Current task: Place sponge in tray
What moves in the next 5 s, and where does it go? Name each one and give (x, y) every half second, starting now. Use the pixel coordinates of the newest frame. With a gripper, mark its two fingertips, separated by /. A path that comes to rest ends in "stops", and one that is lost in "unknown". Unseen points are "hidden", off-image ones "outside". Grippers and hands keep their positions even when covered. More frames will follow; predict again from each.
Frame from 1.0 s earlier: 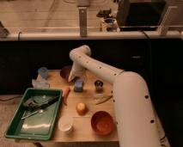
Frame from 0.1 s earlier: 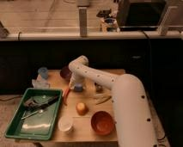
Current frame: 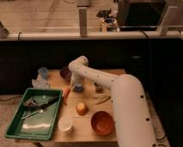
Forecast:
blue sponge: (79, 86) (78, 85) (75, 82) (67, 86) (58, 91) (46, 103) (44, 108) (44, 113) (45, 116) stops
robot's right gripper: (82, 86)/(69, 87) (77, 86)/(75, 87) (75, 82)/(74, 82) (70, 84)/(69, 84) (54, 91)/(53, 91) (43, 103)/(41, 105) (47, 107)/(34, 116) (49, 106)/(29, 119) (49, 104)/(29, 118) (50, 101)/(30, 114) (50, 101)/(30, 114)

